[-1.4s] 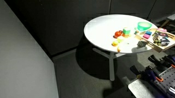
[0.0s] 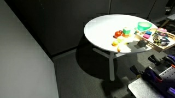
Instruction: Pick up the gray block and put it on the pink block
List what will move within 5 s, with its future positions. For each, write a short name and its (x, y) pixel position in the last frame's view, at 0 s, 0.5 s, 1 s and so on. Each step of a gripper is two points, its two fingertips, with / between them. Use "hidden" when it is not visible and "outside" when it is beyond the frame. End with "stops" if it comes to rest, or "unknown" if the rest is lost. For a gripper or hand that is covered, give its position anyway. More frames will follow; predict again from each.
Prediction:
gripper: outside/(168, 15) (167, 19)/(157, 22) (164, 21)/(156, 24) (164, 23)/(155, 26) (160, 29)/(153, 32) (155, 32)/(149, 36) (148, 35)/(142, 38) (145, 37)/(139, 41) (145, 40)/(139, 44) (144, 43)/(140, 45) (144, 42)/(141, 44)

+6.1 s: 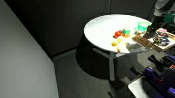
gray block: (149, 35) (151, 31) (151, 31) (150, 32) (149, 34) stops
gripper: (152, 34)/(148, 35) (154, 30)/(150, 31) (154, 30)/(149, 31) (153, 32)/(148, 33) (154, 31)/(146, 32) (153, 29)/(146, 31) (153, 26)/(146, 28) (154, 23)/(146, 25) (160, 25)/(151, 27) (163, 25)/(154, 28) (164, 24)/(155, 27)

